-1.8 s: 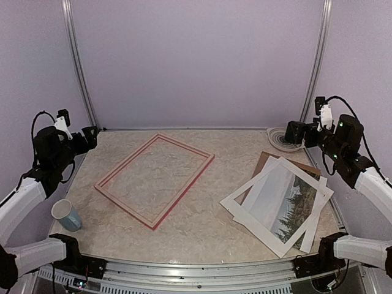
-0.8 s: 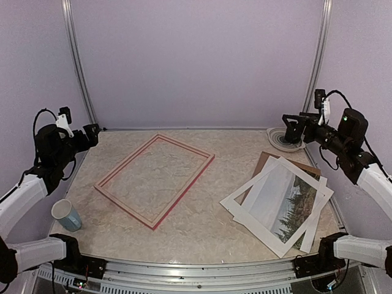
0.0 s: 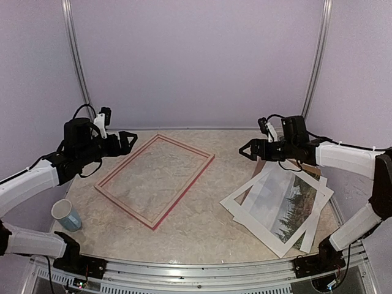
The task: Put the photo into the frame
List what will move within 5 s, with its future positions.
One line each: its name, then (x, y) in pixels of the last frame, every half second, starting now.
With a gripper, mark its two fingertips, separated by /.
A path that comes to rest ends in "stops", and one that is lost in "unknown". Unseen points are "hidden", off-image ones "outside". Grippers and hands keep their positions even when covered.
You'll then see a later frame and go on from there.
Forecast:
pink wooden picture frame: (155, 176) (155, 176) (155, 176) (155, 176) (155, 176) (155, 176) (154, 176) (154, 177) (153, 181) stops
robot's left gripper: (117, 138)/(137, 137) (140, 166)/(159, 167) (153, 189)/(171, 192) (165, 207)/(183, 212) (177, 215)/(194, 222) (176, 198)/(195, 204) (161, 197)/(182, 202) (168, 208)/(187, 215) (177, 208)/(196, 214) (181, 206)/(200, 212) (184, 202)/(202, 208)
robot's right gripper: (240, 151)/(255, 153) (218, 158)/(234, 161) (209, 158)/(224, 161) (202, 161)/(217, 164) (198, 163)/(212, 167) (197, 164)/(211, 167) (195, 163)/(210, 166) (192, 161)/(206, 164) (188, 158)/(201, 161) (185, 157)/(197, 160) (183, 156)/(195, 159)

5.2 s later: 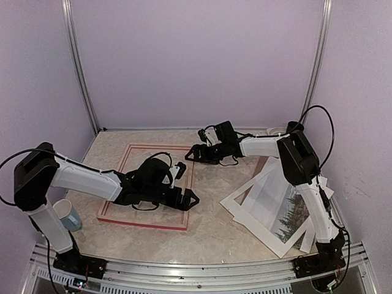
robot's left gripper: (180, 196)/(198, 201) (175, 159)/(199, 166) (178, 161)/(203, 169) (206, 188)/(227, 195) (211, 202)/(232, 204) (209, 209)/(230, 209) (212, 213)/(232, 212) (216, 214)/(236, 210) (220, 217)/(239, 210) (221, 217)/(238, 208) (226, 217)/(240, 207)
robot's right gripper: (186, 158)/(200, 160) (212, 137)/(232, 137) (257, 156)/(278, 158) (276, 178)/(297, 182) (278, 187)/(298, 193) (277, 190)/(297, 196) (277, 193)/(297, 199) (277, 194)/(297, 200) (277, 194)/(297, 200) (276, 192)/(295, 198) (276, 192)/(295, 198)

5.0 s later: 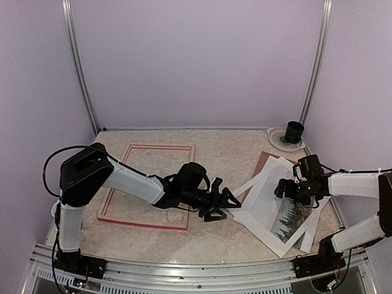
clear plastic sheet: (273, 203) (273, 203) (273, 203) (271, 201) (258, 198) (236, 197) (216, 195) (202, 193) (188, 190) (178, 188) (178, 187)
robot's left gripper: (226, 217)/(240, 207) (230, 217)/(235, 212) (231, 216)/(232, 215) (231, 213)/(231, 212) (226, 203)/(226, 203) (204, 201)/(204, 201) (182, 204)/(182, 204) (164, 210)/(164, 210) (150, 211)/(150, 211) (141, 211)/(142, 210) (125, 208)/(137, 202)
robot's right gripper: (276, 192)/(295, 198) (276, 192)/(295, 198) (276, 192)/(295, 198) (277, 188)/(296, 194) (279, 176)/(298, 183) (277, 177)/(296, 184) (271, 178)/(290, 185) (253, 176)/(271, 182) (235, 172)/(254, 177) (217, 171)/(236, 176) (210, 175)/(228, 181)

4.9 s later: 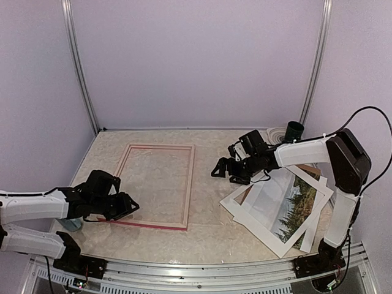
clear plastic sheet: (178, 187) (178, 187) (178, 187) (178, 187) (178, 187) (178, 187) (178, 186) (178, 185) (178, 184) (178, 182) (178, 177)
robot's left gripper: (130, 210)/(138, 206) (107, 190)/(125, 178) (98, 183)/(115, 170) (102, 186)/(117, 172) (105, 190)/(119, 177) (107, 189)/(121, 177) (108, 189)/(122, 177) (108, 189)/(122, 177) (108, 189)/(122, 177) (106, 187)/(119, 174) (107, 185)/(120, 172)
robot's right gripper: (212, 174)/(230, 181) (208, 176)/(224, 183) (207, 174)/(223, 182) (203, 171)/(216, 181) (202, 171)/(212, 183) (200, 172)/(207, 185) (199, 173)/(204, 186) (200, 176)/(202, 182) (202, 180)/(202, 181) (202, 178)/(202, 178) (202, 168)/(202, 168)

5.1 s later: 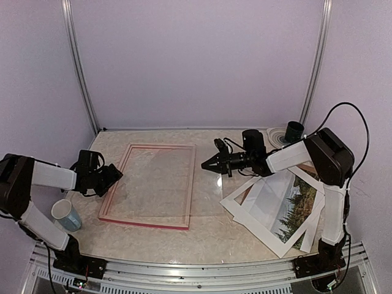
pink wooden picture frame: (153, 184) (163, 182) (169, 181) (170, 181) (171, 181) (174, 187) (175, 190) stops
clear plastic sheet: (178, 176) (181, 146) (181, 129) (184, 131) (185, 131) (187, 130) (185, 130) (178, 136) (173, 169) (174, 183) (174, 186)
robot's left gripper: (109, 186)/(122, 174) (122, 187)/(132, 179) (128, 186)/(132, 184) (126, 186)/(131, 184) (129, 187)/(132, 187) (132, 192)/(135, 192) (118, 183)/(135, 178) (94, 183)/(110, 169) (95, 184)/(109, 169) (95, 188)/(107, 173) (92, 186)/(103, 170)
robot's right gripper: (202, 166)/(202, 166) (204, 135)/(204, 135) (205, 120)/(205, 120) (206, 124)/(206, 124) (207, 124)/(207, 124) (210, 122)/(210, 122) (210, 119)/(210, 119) (201, 126)/(201, 126) (185, 158)/(185, 158) (191, 176)/(191, 176) (191, 179)/(191, 179)

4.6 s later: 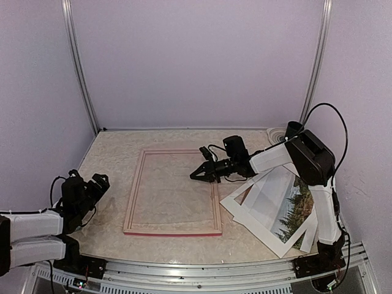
robot's right gripper: (191, 177)/(191, 177) (191, 179)/(191, 179) (192, 182)/(192, 182) (192, 184)/(192, 184) (192, 182)/(192, 182) (193, 183)/(193, 183) stops

